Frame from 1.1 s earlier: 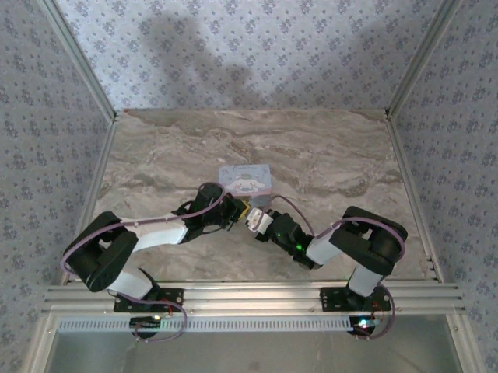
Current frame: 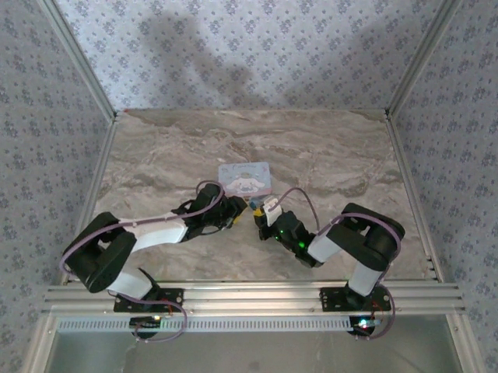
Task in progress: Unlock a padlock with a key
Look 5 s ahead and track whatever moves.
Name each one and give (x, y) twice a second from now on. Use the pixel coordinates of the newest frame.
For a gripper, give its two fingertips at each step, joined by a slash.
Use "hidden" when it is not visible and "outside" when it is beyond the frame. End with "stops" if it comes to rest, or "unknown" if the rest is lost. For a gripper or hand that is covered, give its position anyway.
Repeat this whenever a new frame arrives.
small silver key: hidden hidden (258, 216) (245, 215) (245, 215) (245, 214) (246, 212) (248, 211) (250, 211) (253, 211) (257, 209)
robot's left gripper: (240, 209)/(245, 201) (215, 200)/(223, 188) (198, 200)/(209, 185) (205, 192)/(218, 179) (214, 190)/(227, 178) (221, 191)/(233, 179) (222, 190)/(235, 179) stops
robot's right gripper: (256, 209)/(257, 208) (255, 211)/(256, 211) (254, 215)/(257, 215) (260, 210)/(270, 209) (254, 204)/(265, 201) (248, 201)/(258, 200) (247, 199)/(253, 198) (250, 198)/(255, 198) (254, 198)/(255, 198) (257, 198)/(257, 198) (262, 196)/(262, 196)

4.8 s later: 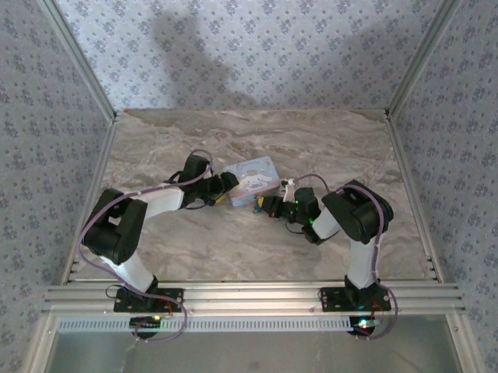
small blue padlock: (258, 206) (260, 200) (270, 195) (284, 192) (289, 209) (288, 236) (282, 245) stops
small silver key: (254, 211) (260, 205) (268, 200) (279, 197) (284, 215) (285, 243) (282, 252) stops
robot's left gripper: (225, 191)/(237, 180) (226, 191)/(238, 180) (225, 191)/(237, 180) (208, 185)/(226, 172) (187, 184)/(208, 174) (180, 193)/(201, 183) (179, 194)/(201, 184) (161, 178)/(186, 169) (120, 181)/(149, 172) (131, 186)/(159, 180) (140, 182)/(166, 179)
robot's right gripper: (260, 196)/(261, 197) (266, 191)/(266, 191) (275, 189)/(276, 189) (289, 182)/(289, 182) (297, 197)/(297, 197) (289, 231)/(289, 231) (279, 233)/(284, 233) (298, 197)/(309, 197) (343, 180)/(371, 188) (338, 184)/(366, 186) (335, 171)/(362, 172)

